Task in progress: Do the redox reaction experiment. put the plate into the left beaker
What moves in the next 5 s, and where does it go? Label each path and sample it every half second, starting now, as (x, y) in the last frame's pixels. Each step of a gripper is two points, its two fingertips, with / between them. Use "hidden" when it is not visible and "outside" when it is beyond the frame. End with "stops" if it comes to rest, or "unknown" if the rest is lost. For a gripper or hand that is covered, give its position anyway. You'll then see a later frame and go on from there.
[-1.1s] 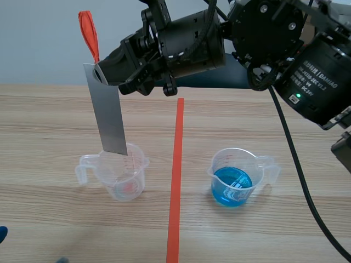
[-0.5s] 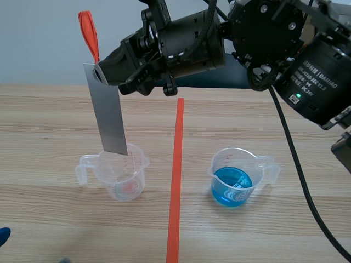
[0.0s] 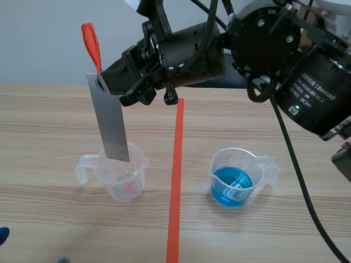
metal plate with red loop: (107, 111) (110, 108) (111, 107) (116, 121) (117, 128) (118, 135) (121, 140) (117, 142) (119, 143) (122, 144) (122, 144)
robot's right gripper: (103, 80)/(103, 80) (105, 80)/(106, 80) (107, 79)/(108, 78) (112, 94)/(113, 94) (111, 101)/(112, 101) (114, 112)/(115, 111) (117, 119)/(118, 119) (113, 122)/(114, 122) (112, 128)/(113, 127) (94, 142)/(126, 112) (94, 142)/(126, 112)

